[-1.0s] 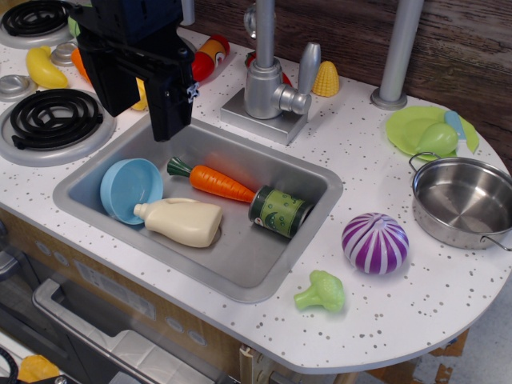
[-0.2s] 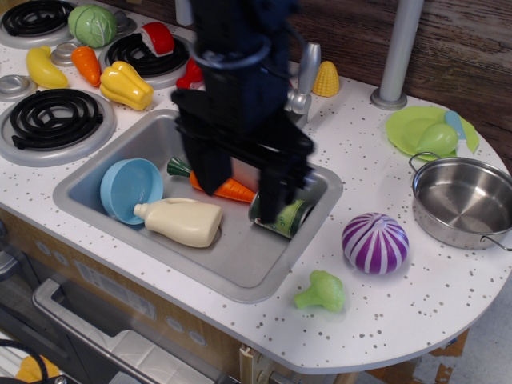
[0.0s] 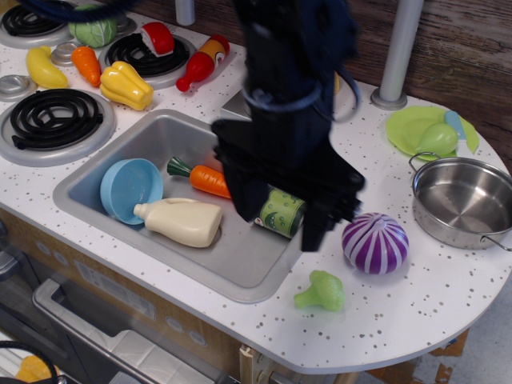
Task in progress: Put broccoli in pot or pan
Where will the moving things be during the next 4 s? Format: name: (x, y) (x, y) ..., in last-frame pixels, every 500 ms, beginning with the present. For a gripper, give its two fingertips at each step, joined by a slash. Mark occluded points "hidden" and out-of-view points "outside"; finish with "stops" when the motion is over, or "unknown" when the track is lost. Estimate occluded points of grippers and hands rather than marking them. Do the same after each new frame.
green toy broccoli: (322, 292) (322, 292) (322, 292) (320, 289) (317, 280) (315, 269) (359, 234) (414, 192) (463, 192)
black robot gripper: (249, 219)/(310, 250) (283, 252)/(344, 284) (289, 276)/(347, 307) (287, 281)/(343, 309) (288, 277)/(341, 303) (289, 271)/(340, 295) (334, 236)/(385, 258) (389, 195)/(441, 213) (421, 170)/(478, 187)

